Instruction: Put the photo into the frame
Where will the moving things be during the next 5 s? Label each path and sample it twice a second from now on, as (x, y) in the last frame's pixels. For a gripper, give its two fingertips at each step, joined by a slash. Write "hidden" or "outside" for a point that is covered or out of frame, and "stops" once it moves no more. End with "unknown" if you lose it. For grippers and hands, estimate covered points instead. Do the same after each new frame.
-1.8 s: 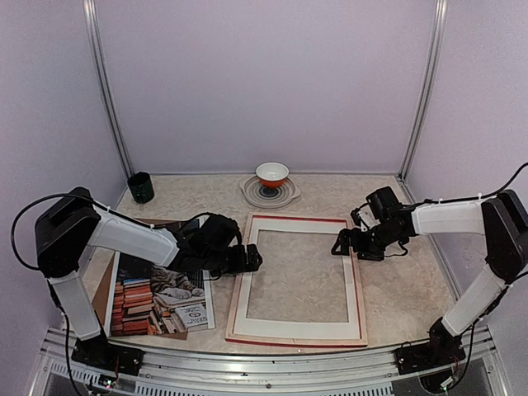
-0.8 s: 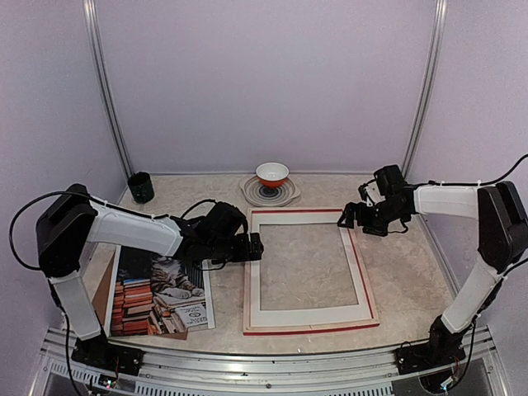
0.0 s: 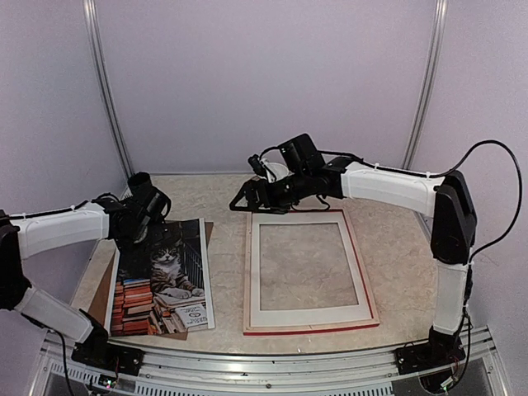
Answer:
cat photo with white back: (161, 277) (161, 277) (161, 277) (161, 277) (161, 276) (169, 273) (262, 192) (357, 174) (343, 215) (320, 219) (306, 214)
robot's left gripper: (130, 245)/(160, 231) (116, 265)/(143, 249) (128, 270)/(153, 253) (132, 271)/(158, 254) (135, 270)/(161, 253) (142, 264)/(169, 249) (157, 226)/(185, 207) (168, 228)/(197, 211) (175, 227)/(203, 211) (185, 234)/(213, 219) (213, 221)/(240, 205)
robot's right gripper: (231, 208)/(253, 211) (189, 255)/(213, 256) (191, 265)/(215, 268) (184, 263)/(207, 272) (193, 265)/(201, 271) (208, 267)/(208, 267) (283, 179)/(283, 179) (380, 153)/(380, 153) (356, 191)/(356, 191) (321, 177)/(322, 178) (311, 168)/(312, 169)

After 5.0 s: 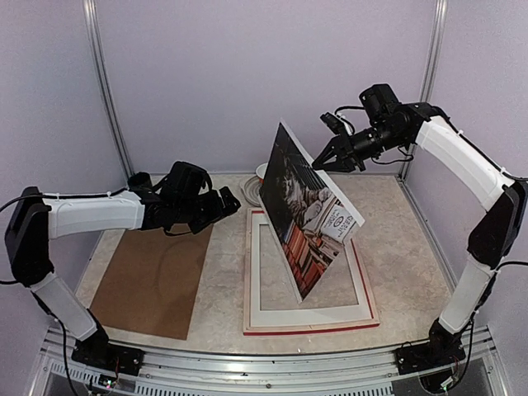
cat photo with white back: (306, 212) (298, 237) (290, 261) (283, 276) (280, 275) (277, 277) stops
robot's left gripper: (212, 220)/(239, 205) (214, 231)/(241, 217) (205, 247)/(231, 232) (202, 244)/(227, 228) (197, 247)/(222, 230) (175, 243)/(199, 223) (185, 281)/(207, 261) (211, 294)/(230, 273) (220, 287)/(234, 269) (224, 289)/(233, 273) (227, 286)/(234, 271)
robot's right gripper: (313, 167)/(314, 168) (259, 191)/(261, 193) (263, 214)/(273, 221) (308, 204)/(319, 211) (311, 224)/(323, 230) (313, 238)/(326, 243) (313, 239)/(326, 244) (315, 231)/(327, 236) (317, 228)/(329, 233) stops

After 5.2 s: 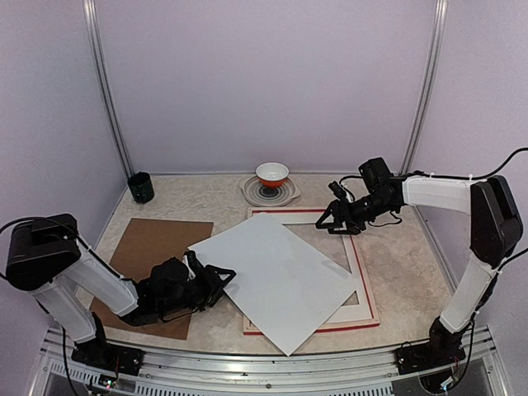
cat photo with white back: (276, 278) (271, 271) (258, 266) (256, 271) (247, 274) (236, 275) (233, 277) (234, 277) (235, 278) (254, 282) (285, 268)
robot's left gripper: (229, 284)/(234, 273) (230, 270)/(230, 269) (209, 249)/(209, 249) (209, 264)/(210, 263) (198, 270)/(199, 270) (184, 274)/(185, 273) (183, 280)/(185, 279) (184, 279)/(186, 278) (184, 280)/(187, 277) (181, 280)/(190, 272) (181, 281)/(191, 272)
robot's right gripper: (318, 225)/(329, 231) (318, 225)/(330, 231) (314, 227)/(325, 233) (306, 245)/(316, 252) (295, 246)/(306, 252) (279, 247)/(290, 253) (274, 247)/(284, 252) (271, 253)/(278, 258) (273, 260)/(273, 260) (294, 260)/(294, 260) (329, 253)/(329, 253)

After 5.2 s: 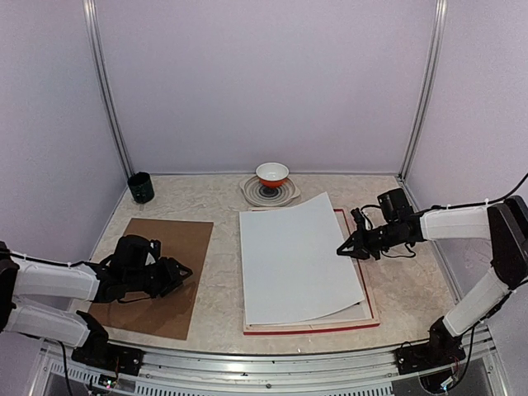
cat photo with white back: (297, 263) (305, 265) stops
robot's left gripper: (181, 280)/(191, 271) (182, 281)/(191, 272) (182, 281)/(191, 272) (182, 281)/(191, 272) (182, 281)/(192, 272) (183, 281)/(192, 271) (182, 281)/(192, 271) (157, 262)/(177, 243) (112, 259)/(134, 238) (94, 267)/(116, 246) (102, 274)/(124, 254)
robot's right gripper: (339, 252)/(339, 252) (348, 258)/(348, 258) (349, 260)/(349, 260) (349, 258)/(352, 260) (347, 258)/(352, 261) (345, 260)/(351, 263) (342, 249)/(364, 254) (347, 225)/(371, 228) (317, 220)/(339, 224) (251, 230)/(272, 229) (203, 251)/(226, 250)

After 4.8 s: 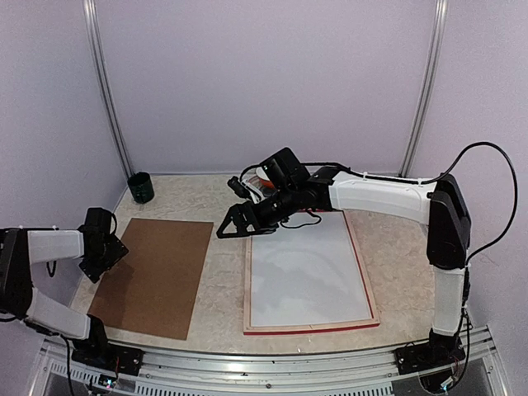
brown backing board: (154, 277) (158, 275) (181, 271) (181, 271) (182, 271) (179, 272) (173, 263) (167, 251) (160, 244) (169, 242) (192, 251)
robot's left gripper: (97, 273)/(118, 252) (107, 270)/(127, 249) (127, 272)/(147, 251) (125, 273)/(145, 251) (128, 273)/(148, 252) (127, 273)/(148, 253) (126, 273)/(147, 253) (136, 269)/(155, 248) (153, 250)/(170, 227) (160, 242)/(175, 218) (170, 240)/(184, 215)
robot's right gripper: (219, 236)/(240, 235) (195, 254)/(219, 254) (198, 262)/(224, 264) (207, 259)/(237, 262) (203, 255)/(233, 261) (204, 250)/(229, 261) (208, 241)/(225, 258) (196, 205)/(201, 222) (181, 194)/(182, 211) (176, 194)/(179, 211) (174, 197)/(178, 212)

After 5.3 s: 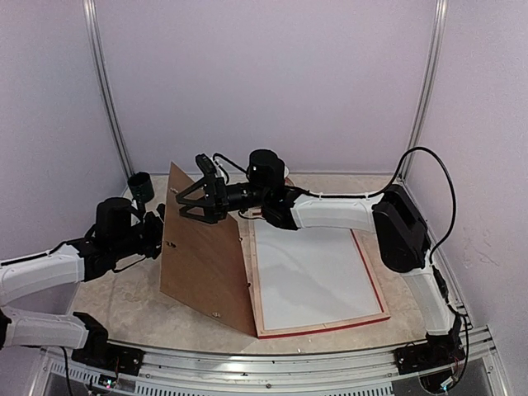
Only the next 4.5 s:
red-edged wooden picture frame: (314, 269) (314, 269) (314, 269) (316, 270) (322, 269) (328, 267) (328, 267) (328, 267) (326, 267) (315, 268)
cat photo with white back: (314, 269) (314, 269) (314, 269) (316, 270) (322, 268) (328, 266) (328, 266) (328, 266) (326, 267) (315, 268)
brown backing board: (206, 257) (204, 258) (200, 259) (202, 262) (208, 264) (213, 264) (210, 254) (219, 236) (229, 244) (237, 250)
robot's left gripper: (171, 237)/(186, 213) (162, 227)/(173, 203) (164, 215)/(167, 190) (166, 215)/(167, 194) (171, 225)/(173, 215) (171, 226)/(171, 226) (165, 212)/(165, 212) (169, 197)/(169, 196) (181, 210)/(181, 209) (191, 217)/(191, 216)
robot's right gripper: (177, 201)/(181, 215) (197, 218)/(202, 231) (202, 218)/(207, 231) (202, 221)/(209, 235) (209, 217)/(218, 230) (221, 207)/(231, 220) (316, 184)/(333, 199) (360, 214)/(379, 232) (361, 225)/(378, 243) (348, 228)/(363, 247)

